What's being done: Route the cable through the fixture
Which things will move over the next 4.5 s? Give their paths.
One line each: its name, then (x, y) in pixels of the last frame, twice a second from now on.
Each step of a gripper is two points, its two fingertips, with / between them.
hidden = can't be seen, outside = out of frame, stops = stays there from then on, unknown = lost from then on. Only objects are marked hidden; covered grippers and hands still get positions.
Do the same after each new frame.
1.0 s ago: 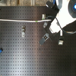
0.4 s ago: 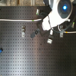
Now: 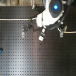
white cable with colored bands: (42, 17) (41, 15) (41, 14) (42, 13) (42, 13) (42, 14) (43, 12) (44, 12) stops
robot's right gripper: (47, 22)/(48, 21) (45, 16)/(45, 16) (44, 17)/(45, 17) (45, 17)/(45, 17) (45, 17)/(45, 17) (45, 18)/(46, 19) (47, 16)/(47, 16) (47, 15)/(48, 15) (47, 15)/(48, 15) (48, 15)/(48, 15)

